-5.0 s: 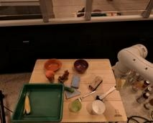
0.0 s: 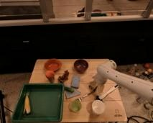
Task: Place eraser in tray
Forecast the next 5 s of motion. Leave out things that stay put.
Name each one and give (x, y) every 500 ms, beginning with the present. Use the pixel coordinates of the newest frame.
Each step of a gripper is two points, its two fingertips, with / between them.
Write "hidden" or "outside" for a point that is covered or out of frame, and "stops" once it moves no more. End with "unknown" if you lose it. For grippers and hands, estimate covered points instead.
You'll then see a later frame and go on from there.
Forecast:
robot's right gripper: (100, 93)/(93, 80) (100, 95)/(93, 81) (100, 95)/(93, 81) (99, 95)/(93, 81) (99, 95)/(92, 81) (99, 95)/(92, 81) (99, 95)/(92, 81) (99, 94)/(92, 81) (100, 93)/(92, 79) (99, 90)/(94, 81) (97, 87)/(97, 85)

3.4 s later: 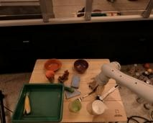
tan eraser with black felt: (96, 84) (96, 84) (95, 84) (95, 83) (93, 83) (90, 84) (86, 85) (83, 85) (80, 86) (77, 86) (73, 87)
robot's right gripper: (99, 95)/(92, 81) (100, 93)/(92, 80) (99, 91)/(93, 80) (98, 88)/(96, 85) (98, 87)/(97, 86) (97, 83)/(97, 82) (96, 81)/(95, 80) (92, 79)/(91, 78) (86, 79)/(85, 78) (82, 79)/(81, 79) (78, 81)/(78, 81)

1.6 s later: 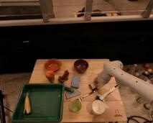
tan eraser with black felt: (95, 83) (92, 84) (89, 84) (86, 85) (82, 85) (79, 86) (76, 86) (73, 87) (69, 87) (66, 88) (63, 88)
robot's right gripper: (97, 87)/(97, 85) (98, 86)/(97, 85) (97, 83)/(96, 82) (95, 80)/(95, 79) (90, 79)/(90, 78) (85, 79)/(84, 78) (81, 80)/(80, 79) (77, 82)/(77, 81) (74, 84)/(73, 83) (69, 85)/(68, 85) (64, 88)/(63, 87)

